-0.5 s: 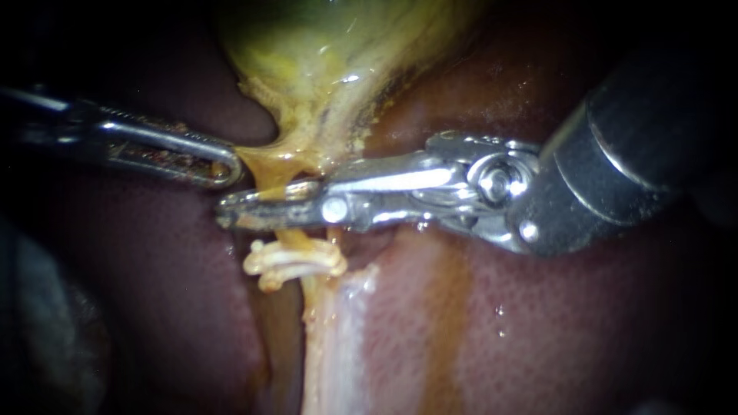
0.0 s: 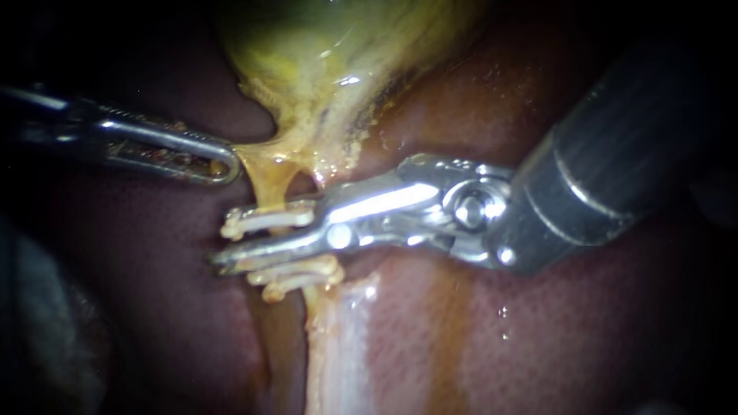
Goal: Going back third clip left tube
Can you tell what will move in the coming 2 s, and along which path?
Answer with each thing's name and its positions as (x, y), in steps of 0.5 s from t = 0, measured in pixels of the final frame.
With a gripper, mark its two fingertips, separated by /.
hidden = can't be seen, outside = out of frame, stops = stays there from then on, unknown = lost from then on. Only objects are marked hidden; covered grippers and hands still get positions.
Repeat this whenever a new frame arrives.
white surgical clip: (268, 219) (278, 211) (276, 212) (279, 213) (303, 225)
yellowish tube: (286, 233) (291, 231) (291, 231) (293, 231) (313, 242)
left gripper: (236, 160)/(235, 171) (238, 160)/(236, 171) (236, 160)/(235, 171) (240, 163)/(239, 173) (279, 171)/(277, 181)
right gripper: (226, 221)/(212, 265) (292, 188)/(263, 246) (366, 196)/(368, 272) (450, 191)/(457, 274) (456, 192)/(463, 275)

